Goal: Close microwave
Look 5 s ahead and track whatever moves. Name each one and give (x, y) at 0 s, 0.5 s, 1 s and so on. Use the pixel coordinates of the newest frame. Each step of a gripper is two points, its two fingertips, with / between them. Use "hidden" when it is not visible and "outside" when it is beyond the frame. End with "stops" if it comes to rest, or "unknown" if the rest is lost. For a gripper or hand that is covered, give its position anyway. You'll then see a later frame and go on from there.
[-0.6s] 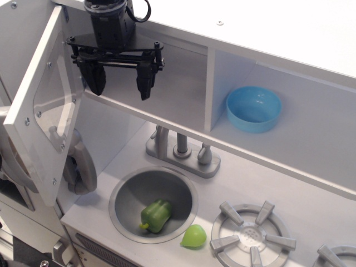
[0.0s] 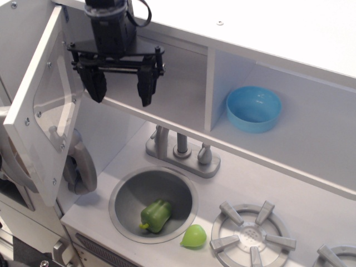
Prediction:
white microwave door: (48, 106) (48, 106) (48, 106) (48, 106) (48, 106) (71, 99) (95, 93) (119, 86) (123, 85) stops
black robot gripper: (98, 102)/(146, 106) (57, 73)/(103, 78) (16, 44)/(61, 49) (0, 43)/(46, 47) (0, 60)/(49, 62) (49, 74)/(101, 75) (98, 87)/(152, 88) (147, 101)/(204, 101) (115, 107)/(169, 107) (73, 107)/(123, 108) (74, 95)/(121, 93)

